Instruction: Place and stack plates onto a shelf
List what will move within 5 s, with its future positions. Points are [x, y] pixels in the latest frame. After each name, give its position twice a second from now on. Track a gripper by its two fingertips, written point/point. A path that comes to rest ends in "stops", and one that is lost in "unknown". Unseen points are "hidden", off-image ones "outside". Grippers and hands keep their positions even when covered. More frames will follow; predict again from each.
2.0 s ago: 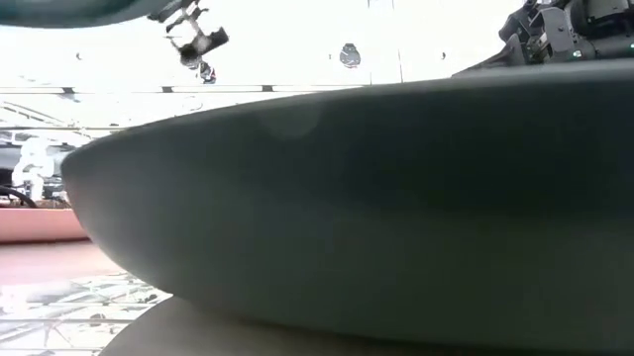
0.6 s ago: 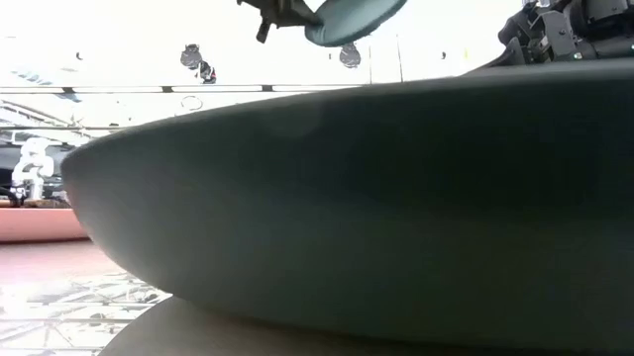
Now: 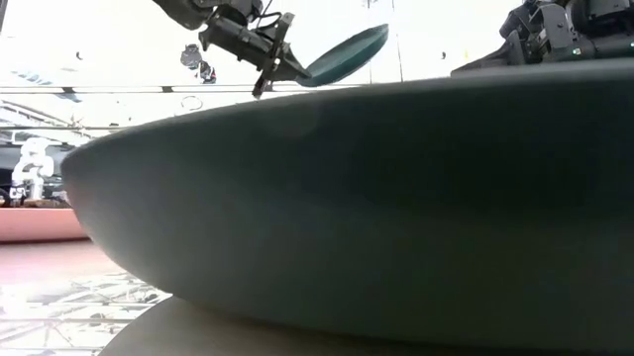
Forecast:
teal plate: [343, 56] [349, 65] [367, 100] hidden hidden hidden hidden hidden hidden hidden hidden
robot's left gripper: [311, 77]/[312, 75] [318, 77]/[320, 74] [320, 55]/[325, 44] [264, 95]/[272, 91] [272, 146]/[281, 144] [300, 141]/[308, 139] [307, 135]/[315, 133] [277, 109]/[285, 106] [278, 79]/[286, 76] [273, 37]/[280, 26] [263, 9]/outside
robot's right gripper: [449, 83]/[445, 94] [449, 83]/[445, 94] [449, 83]/[445, 94] [449, 84]/[445, 95] [449, 84]/[445, 94] [449, 85]/[445, 95] [449, 85]/[445, 95] [451, 96]/[446, 105] [451, 97]/[446, 107] [452, 105]/[447, 114] [446, 113]/[444, 122]

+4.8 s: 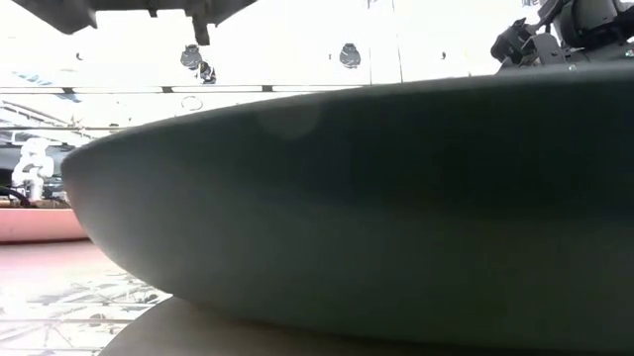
purple plate: hidden hidden hidden hidden hidden hidden [474, 42] [412, 21] [320, 24] [279, 77] hidden
robot's left gripper: outside [268, 14]/outside [268, 12]/outside [268, 15]/outside [268, 16]/outside [269, 16]/outside [268, 16]/outside outside outside stops
robot's right gripper: [449, 114]/[446, 122] [441, 100]/[439, 111] [483, 90]/[471, 104] [618, 168]/[584, 189] outside outside [508, 152]/[508, 152] [412, 26]/[412, 26] [341, 36]/[341, 36] [311, 104]/[311, 104] [311, 127]/[311, 127]

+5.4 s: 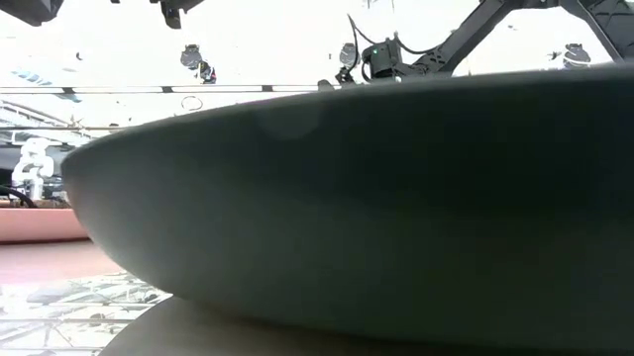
robot's left gripper: outside outside [266, 29]/[270, 17] [181, 112]/[187, 110] [145, 184]/[154, 186] [146, 207]/[155, 211] [142, 226]/[144, 227] [169, 136]/[169, 136] [262, 63]/[262, 63] [291, 117]/[291, 117] [284, 126]/[284, 126]
robot's right gripper: [310, 126]/[312, 127] [331, 42]/[332, 44] [395, 29]/[394, 32] [441, 40]/[439, 43] [448, 64]/[445, 67] stops

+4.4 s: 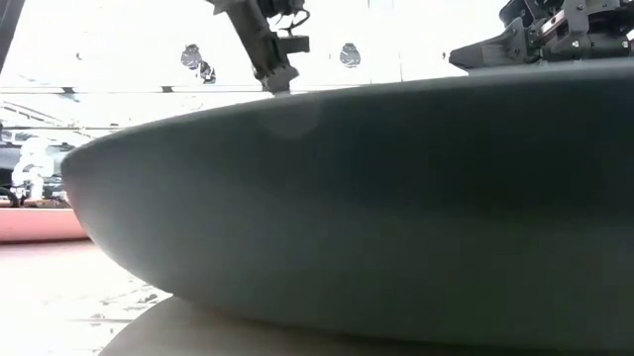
gray-green plate: [391, 203] [391, 203] [391, 203] [391, 203] [391, 203] [391, 203] [391, 203] [400, 208] [411, 214] [415, 200] [407, 156]
robot's left gripper: [291, 107]/[292, 107] [284, 126]/[284, 126] [284, 124]/[287, 124] [292, 63]/[299, 57] outside outside outside stops
robot's right gripper: [448, 63]/[445, 66] [448, 62]/[445, 65] [448, 62]/[445, 65] [448, 67]/[445, 70] [447, 75]/[444, 78] [449, 44]/[444, 48] [418, 72]/[404, 84] [380, 164]/[354, 183] [361, 216]/[338, 229] [342, 184]/[329, 194] [367, 228]/[354, 233]

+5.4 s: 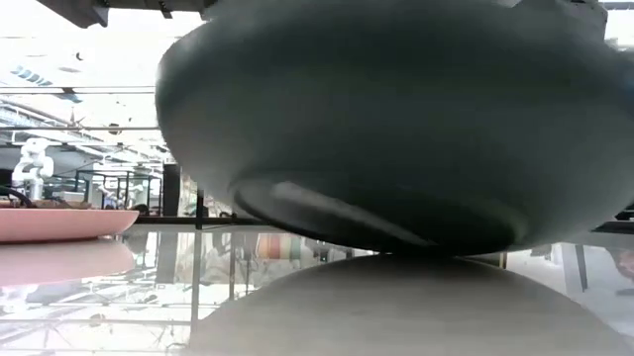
gray-green plate: [401, 121] [487, 229] [344, 150] [324, 24] [295, 57] [285, 89] [274, 122] stops
robot's left gripper: outside outside outside outside outside outside outside outside [236, 69]/[242, 52] [182, 154]/[189, 144] [111, 201]/[122, 197]
robot's right gripper: [383, 245]/[369, 249] [369, 235]/[368, 235] [337, 120]/[337, 120] [361, 38]/[361, 38] [321, 86]/[321, 86] [316, 120]/[317, 120] [313, 83]/[318, 89] [385, 55]/[383, 64] [477, 26]/[463, 39] [456, 79]/[453, 87] [456, 80]/[453, 87]

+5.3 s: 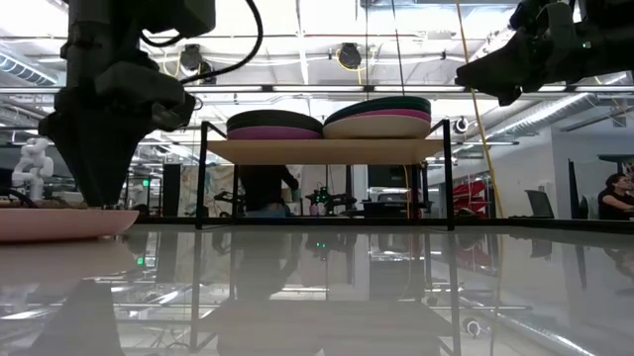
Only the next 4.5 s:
light pink plate: [45, 224] [122, 171] [199, 117] [260, 79] [288, 84] [282, 116] [276, 120] stops
robot's left gripper: [99, 204]/[111, 202] [82, 248]/[92, 251] [162, 158]/[162, 158] [265, 29]/[265, 29] [284, 78]/[284, 78] [292, 117]/[293, 117] [294, 108]/[296, 107] [285, 2]/outside outside [198, 44]/[197, 36]
robot's right gripper: [456, 80]/[453, 88] [455, 82]/[452, 89] [455, 82]/[452, 89] [455, 82]/[452, 89] [455, 83]/[452, 90] [454, 85]/[451, 92] [454, 85]/[451, 92] [454, 86]/[452, 93] [475, 88]/[471, 94] [491, 78]/[487, 85]

